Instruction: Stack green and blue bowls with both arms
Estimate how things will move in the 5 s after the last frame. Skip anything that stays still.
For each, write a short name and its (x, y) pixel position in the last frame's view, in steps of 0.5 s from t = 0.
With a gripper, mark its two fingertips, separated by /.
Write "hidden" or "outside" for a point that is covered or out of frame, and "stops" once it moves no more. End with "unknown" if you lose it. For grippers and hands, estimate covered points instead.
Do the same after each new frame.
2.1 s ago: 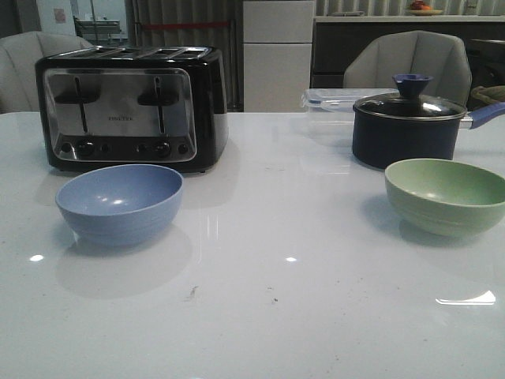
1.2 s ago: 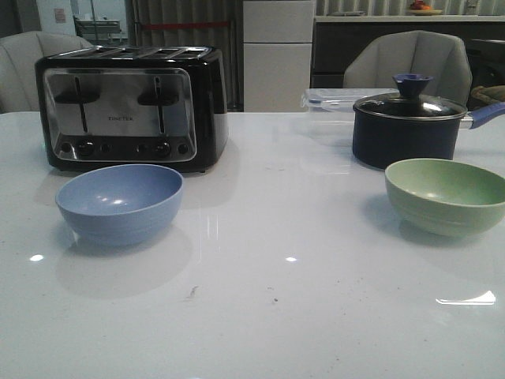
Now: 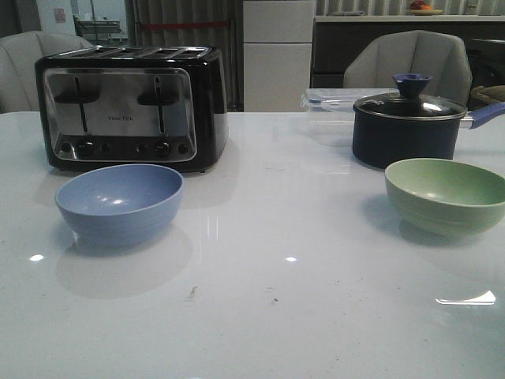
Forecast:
green bowl: (447, 197) (447, 197) (447, 197) (447, 197) (444, 197) (375, 194) (293, 193) (276, 221) (273, 227) stops
robot's left gripper: outside outside outside outside outside outside outside outside outside outside/(7, 145) (50, 190)/(94, 197)
robot's right gripper: outside outside outside (493, 162)/outside (483, 191)/outside (478, 156)/(496, 153) (332, 173)/(347, 170) (301, 188)/(335, 181) (374, 116)/(418, 104) (470, 97)/outside (471, 100)/outside

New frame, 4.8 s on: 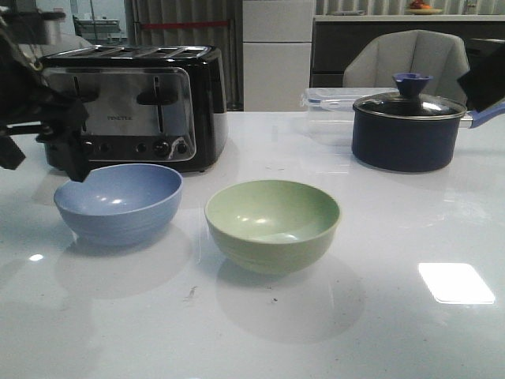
blue bowl: (119, 205) (121, 202) (167, 139) (250, 159) (274, 199) (275, 207) stops
robot's left gripper: (26, 173)/(76, 182) (70, 199)/(85, 201) (99, 124)/(109, 126) (204, 129)/(214, 130) (224, 189)/(247, 192) (183, 86)/(216, 89) outside/(28, 64) outside outside outside outside
robot's right gripper: (471, 99)/outside (471, 100)/outside (471, 100)/outside (471, 100)/outside (471, 100)/outside (471, 100)/outside (472, 102)/outside (500, 106)/outside (503, 111)/outside stops

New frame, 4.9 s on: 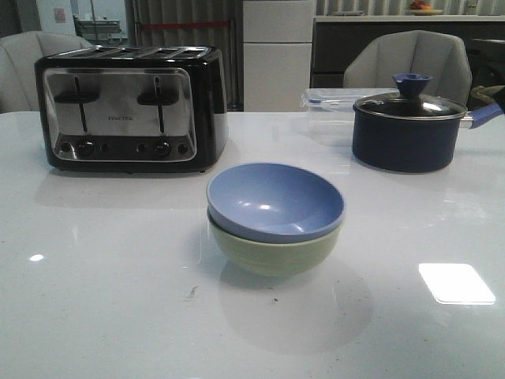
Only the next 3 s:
robot's right gripper: (503, 112)/outside (503, 112)/outside outside outside outside outside outside

